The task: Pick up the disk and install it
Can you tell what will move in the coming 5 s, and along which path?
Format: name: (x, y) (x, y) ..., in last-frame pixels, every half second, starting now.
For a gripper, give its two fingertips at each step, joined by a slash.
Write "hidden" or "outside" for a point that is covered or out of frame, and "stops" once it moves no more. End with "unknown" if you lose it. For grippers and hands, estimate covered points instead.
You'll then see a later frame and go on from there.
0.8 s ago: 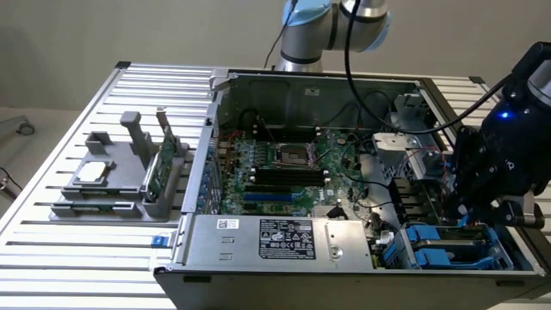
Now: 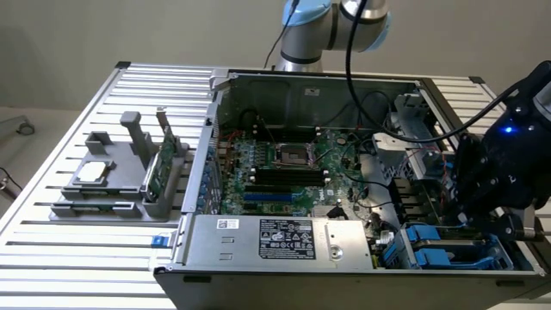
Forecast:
gripper: (448, 223)/(447, 218) (448, 225)/(446, 220) (448, 226)/(446, 221) (448, 227)/(446, 223) (448, 228)/(446, 224) (448, 229)/(447, 224) (449, 230)/(448, 225) stops

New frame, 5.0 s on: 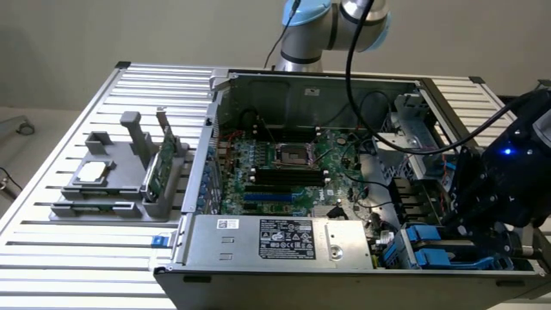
gripper: (448, 234)/(447, 229) (449, 237)/(446, 227) (452, 244)/(444, 220) (456, 249)/(444, 212) (458, 250)/(445, 208) (453, 242)/(445, 214) (447, 234)/(442, 220) (442, 225)/(442, 224) (439, 220)/(439, 220) (438, 213)/(438, 213) (437, 208)/(436, 208)

